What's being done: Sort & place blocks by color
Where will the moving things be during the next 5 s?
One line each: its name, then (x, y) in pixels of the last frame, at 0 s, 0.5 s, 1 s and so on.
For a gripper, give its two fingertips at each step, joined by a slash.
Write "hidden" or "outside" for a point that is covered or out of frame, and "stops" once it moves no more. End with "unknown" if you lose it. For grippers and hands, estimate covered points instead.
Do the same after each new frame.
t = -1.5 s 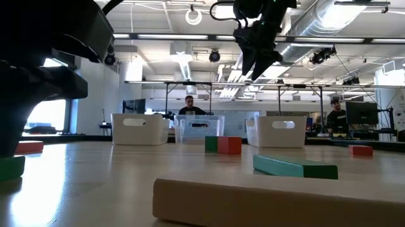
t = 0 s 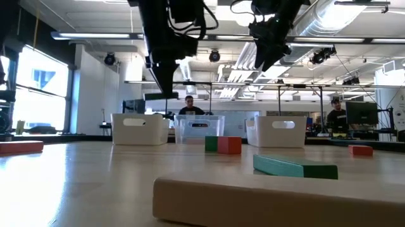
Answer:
long plain wooden block: (297, 204) (297, 204) (297, 204) (297, 204) (297, 204) (297, 204) (297, 204) (297, 204) (297, 204) (297, 204) (305, 197)
robot's left gripper: (166, 93)/(167, 93) (154, 92)/(155, 92) (144, 103)/(147, 103) (145, 119)/(148, 120) (146, 119)/(151, 120) (146, 119)/(151, 120) (141, 120)/(146, 120) stops
robot's right gripper: (256, 69)/(262, 72) (246, 59)/(255, 67) (239, 37)/(248, 50) (237, 35)/(250, 52) (256, 43)/(274, 64) (283, 9)/(305, 45) (327, 20)/(336, 71) (397, 79)/(371, 126) outside/(371, 145) outside/(393, 212) outside

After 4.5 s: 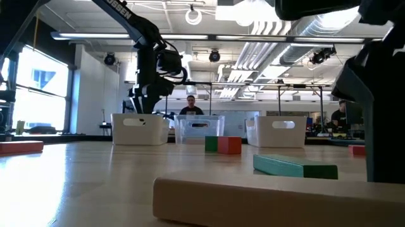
long plain wooden block: (297, 204) (305, 197) (310, 192) (310, 188) (302, 163) (265, 125) (231, 94) (213, 93) (203, 103) (201, 119) (199, 135)
robot's left gripper: (139, 120)/(144, 120) (140, 120)/(144, 120) (143, 119)/(147, 120) (143, 119)/(147, 120) (144, 119)/(148, 120) (143, 120)/(147, 120) (146, 105)/(150, 105) (140, 77)/(144, 76) (126, 68)/(130, 66) (121, 68)/(125, 65) (121, 69)/(125, 65)
robot's right gripper: outside/(393, 212) outside outside outside (342, 162)/(339, 161) (289, 116)/(294, 117) (245, 93)/(250, 91) (220, 93)/(224, 93) (203, 96)/(207, 97) (199, 104)/(204, 105) (199, 117)/(209, 120)

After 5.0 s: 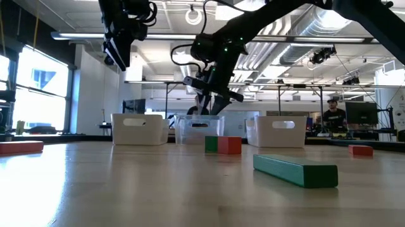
red cube: (230, 145) (230, 145) (230, 145) (230, 145) (230, 145) (231, 145) (231, 145) (235, 128) (239, 106) (247, 90) (264, 98)
robot's left gripper: (121, 69)/(125, 65) (120, 69)/(124, 65) (120, 69)/(124, 65) (121, 69)/(124, 65) (122, 68)/(126, 64) (125, 68)/(128, 64) (125, 68)/(128, 64) (125, 68)/(128, 64) (125, 68)/(128, 64) (126, 67)/(132, 63) (138, 62)/(144, 56)
robot's right gripper: (199, 117)/(209, 120) (187, 100)/(197, 106) (200, 95)/(211, 101) (218, 113)/(234, 115) (221, 144)/(238, 145) (234, 154)/(241, 154) (222, 154)/(245, 154) (231, 153)/(239, 153) (233, 129)/(240, 129) (248, 93)/(253, 93) (265, 104)/(269, 104)

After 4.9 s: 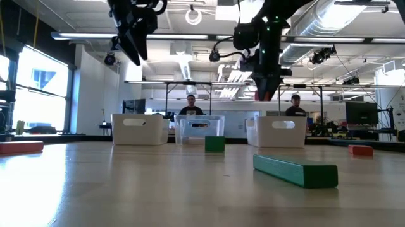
red cube: (263, 96) (270, 107) hidden hidden hidden hidden hidden hidden hidden hidden hidden
robot's left gripper: (137, 63)/(143, 58) (130, 55)/(135, 47) (100, 41)/(104, 31) (53, 24)/(54, 11) outside outside outside outside outside outside outside
robot's right gripper: (263, 102)/(267, 102) (270, 113)/(274, 113) (268, 115)/(274, 114) (264, 115)/(270, 115) (254, 101)/(262, 104) (231, 75)/(240, 80) (227, 68)/(235, 74) stops

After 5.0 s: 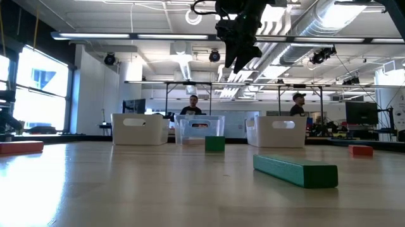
long green block: hidden (84, 108) (121, 100) (144, 96) (141, 99) (142, 107) hidden hidden hidden hidden hidden
robot's left gripper: outside (38, 118)/(42, 115) (122, 104)/(126, 101) (147, 97)/(150, 95) (136, 102)/(139, 100) (137, 109)/(140, 108) (134, 121)/(140, 120) (141, 114)/(148, 112) (150, 97)/(157, 94) stops
robot's right gripper: (227, 68)/(234, 74) (228, 68)/(233, 74) (227, 68)/(232, 73) (221, 66)/(229, 72) (224, 70)/(235, 77) (228, 57)/(244, 66) (260, 35)/(279, 51) (338, 40)/(361, 58) outside outside outside

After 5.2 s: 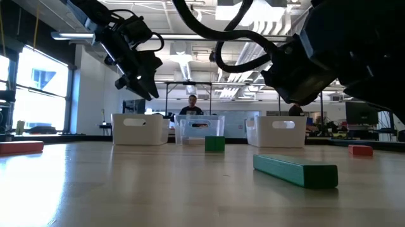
plain wooden block: hidden (333, 132) (228, 97) (197, 93) (197, 95) (200, 114) (199, 136) stops
robot's left gripper: (149, 99)/(156, 96) (151, 98)/(158, 95) (148, 95)/(154, 91) (130, 92)/(136, 87) (103, 92)/(110, 88) (72, 89)/(74, 85) (39, 82)/(44, 75) (1, 102)/(19, 102) outside/(18, 129) outside/(11, 144) outside
robot's right gripper: outside (317, 131)/(323, 130) (218, 96)/(223, 99) (188, 89)/(193, 92) (192, 90)/(196, 92) (196, 109)/(199, 110) (193, 107)/(200, 109) (194, 94)/(200, 96) (194, 91)/(201, 94) stops

